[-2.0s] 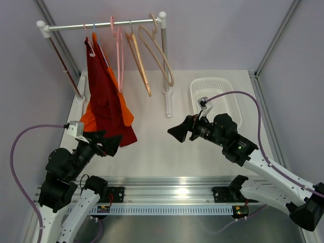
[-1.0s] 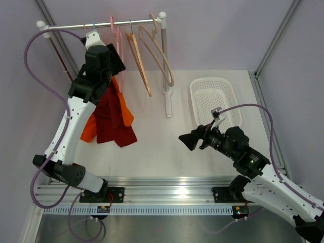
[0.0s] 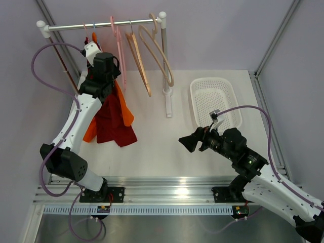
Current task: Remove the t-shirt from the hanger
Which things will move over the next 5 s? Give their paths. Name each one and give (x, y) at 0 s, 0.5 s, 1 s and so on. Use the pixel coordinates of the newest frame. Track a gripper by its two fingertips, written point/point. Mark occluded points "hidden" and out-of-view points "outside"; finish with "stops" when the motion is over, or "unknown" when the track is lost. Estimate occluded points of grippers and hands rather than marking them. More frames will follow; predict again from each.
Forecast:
orange t-shirt: (107, 101) (106, 103) (106, 103) (109, 99) (111, 103) (114, 113) (118, 125) (120, 131) (121, 129) (125, 126) (131, 131)
dark red t-shirt: (108, 101) (106, 102) (106, 103) (107, 104) (108, 104) (108, 103) (104, 103) (101, 102) stops
blue wire hanger: (101, 58) (97, 60) (97, 60) (105, 58) (101, 75) (104, 94) (114, 111) (120, 119) (120, 119) (125, 122) (131, 125)
robot's left gripper: (105, 73)/(112, 68) (109, 73)/(109, 73) (106, 71)/(106, 71) (111, 71)/(111, 70) (105, 78)/(105, 78) (107, 118)/(107, 118) (119, 137)/(119, 137) (120, 139)/(120, 139) (120, 139)/(120, 139) (116, 136)/(122, 138) (120, 120)/(125, 122)
robot's right gripper: (180, 139)/(191, 134) (179, 138)/(191, 133) (174, 125)/(184, 119) (173, 124)/(184, 119) (172, 125)/(182, 119) (154, 125)/(160, 122) (115, 119)/(122, 116) (116, 121)/(123, 120) (116, 125)/(119, 124) (119, 128)/(119, 128) (125, 133)/(125, 133)

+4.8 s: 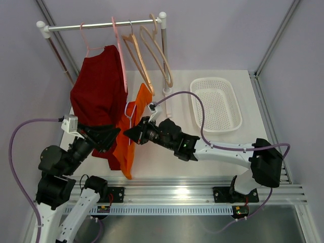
orange t-shirt: (130, 132) (132, 131) (135, 131) (138, 131) (133, 134) (131, 139) (133, 141) (139, 138) (140, 137) (135, 158) (136, 171)
blue wire hanger: (131, 125) (132, 125) (132, 125) (133, 125) (127, 129) (123, 134) (123, 135) (120, 134) (112, 128) (118, 115) (123, 107)
robot's left gripper: (114, 124)/(120, 127) (126, 116)/(131, 117) (131, 117)/(136, 118) (134, 117)/(134, 117) (127, 122)/(127, 122) (120, 127)/(121, 127) (123, 131)/(123, 131) (120, 130)/(120, 130) (93, 129)/(93, 129) (113, 113)/(113, 113) (108, 107)/(109, 107)
robot's right gripper: (124, 132)/(125, 132) (125, 133)/(125, 133) (126, 134)/(126, 134) (126, 133)/(126, 133) (135, 140)/(143, 133) (161, 123)/(173, 114) (163, 112)/(165, 110) (191, 97)/(191, 97) (190, 102)/(190, 102) (155, 140)/(155, 140) (144, 157)/(156, 148)

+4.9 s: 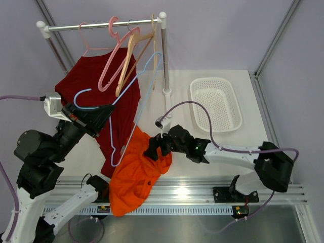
orange t-shirt: (136, 171) (134, 172) (176, 134) (218, 72) (217, 77) (214, 82) (220, 78) (213, 89) (212, 105) (213, 109) (214, 109)
blue wire hanger: (125, 105) (111, 122) (109, 132) (110, 137) (103, 142) (96, 142) (94, 142) (92, 140) (93, 135) (92, 124) (95, 103)
robot's left gripper: (114, 104)/(114, 105) (92, 125)/(92, 125) (98, 127)/(98, 128) (103, 134)/(103, 134) (95, 136)/(96, 136) (90, 137)/(90, 137) (86, 136)/(87, 136) (85, 133)/(85, 133) (89, 126)/(89, 126) (87, 117)/(87, 117) (95, 89)/(96, 89)
robot's right gripper: (145, 154)/(156, 144) (138, 164)/(139, 163) (181, 115)/(181, 115) (233, 38)/(233, 38) (232, 53)/(232, 53) (229, 54)/(229, 54) (242, 36)/(242, 36) (218, 70)/(218, 70) (212, 91)/(228, 97) (215, 88)/(231, 94) (212, 95)/(227, 100)

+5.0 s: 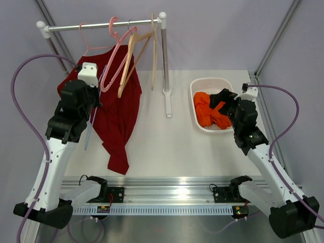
dark red t-shirt: (104, 100) (104, 100) (104, 100) (104, 100) (104, 100) (104, 100) (104, 100) (105, 99) (107, 103) (106, 102) (110, 110)
blue wire hanger: (95, 104) (102, 83) (107, 64) (108, 62) (109, 63) (105, 62) (107, 62) (106, 62) (105, 64) (108, 65) (109, 62)
thin pink wire hanger: (93, 57) (93, 57) (93, 57) (93, 57) (93, 57) (93, 57) (93, 57) (93, 56) (89, 58) (82, 57) (85, 78)
robot's left gripper: (95, 91)/(95, 91) (103, 65)/(103, 65) (105, 47)/(105, 47) (109, 43)/(109, 43) (103, 52)/(117, 51) (87, 54)/(106, 53) (75, 59)/(91, 57) (85, 54)/(93, 53) (90, 53)/(90, 53) (81, 53)/(81, 53) (87, 73)/(87, 73)
robot's right gripper: (212, 95)/(227, 100) (210, 96)/(226, 100) (209, 96)/(225, 100) (208, 97)/(223, 101) (207, 97)/(222, 100) (207, 97)/(222, 101) (205, 97)/(219, 100) (204, 97)/(218, 100) (201, 99)/(215, 101) (189, 101)/(202, 100) (182, 107)/(196, 103)

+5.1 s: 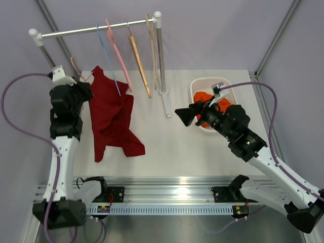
dark red t-shirt: (112, 115) (107, 128) (105, 131) (108, 139) (119, 153) (121, 160) (120, 163) (123, 160) (136, 151) (138, 167) (169, 138)
thin pink wire hanger: (88, 89) (83, 105) (84, 112) (94, 121) (110, 137) (115, 144) (116, 146) (116, 145) (116, 128) (101, 115) (96, 119)
robot's left gripper: (88, 83)/(88, 83) (77, 96)/(77, 96) (81, 101)/(81, 101) (92, 104)/(92, 104) (112, 131)/(112, 131) (113, 140)/(113, 141) (114, 141)/(114, 141) (115, 140)/(115, 140) (110, 135)/(110, 135) (103, 128)/(103, 128) (100, 126)/(100, 127)
robot's right gripper: (176, 110)/(189, 105) (122, 147)/(135, 132) (96, 173)/(108, 155) (119, 171)/(126, 150) (146, 125)/(154, 107) (153, 119)/(163, 105) (170, 123)/(180, 106) (158, 118)/(162, 107) (173, 103)/(173, 103) (145, 146)/(145, 146) (185, 88)/(185, 88)

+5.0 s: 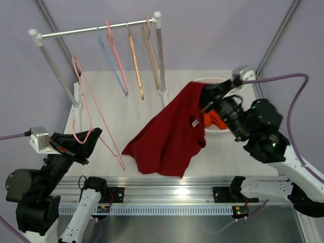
dark red t-shirt: (172, 136) (248, 69) (232, 63) (231, 79) (221, 97) (217, 99) (215, 101) stops
thin pink wire hanger: (95, 119) (92, 124) (94, 123) (95, 123) (96, 122) (98, 122) (96, 117) (90, 100) (86, 76) (90, 53) (90, 51)
robot's left gripper: (100, 128)/(100, 128) (99, 133)/(99, 133) (99, 131)/(99, 131) (100, 128)/(100, 128) (101, 127)/(101, 127) (104, 124)/(104, 124) (100, 121)/(101, 121) (96, 108)/(96, 108) (88, 66)/(88, 66) (88, 51)/(88, 51) (87, 45)/(87, 45)
robot's right gripper: (191, 81)/(191, 81) outside outside outside (220, 73)/(220, 73) (215, 97)/(225, 102) (222, 93)/(230, 98) (219, 99)/(224, 102) (217, 99)/(222, 103) (213, 99)/(219, 103) (210, 100)/(217, 103)

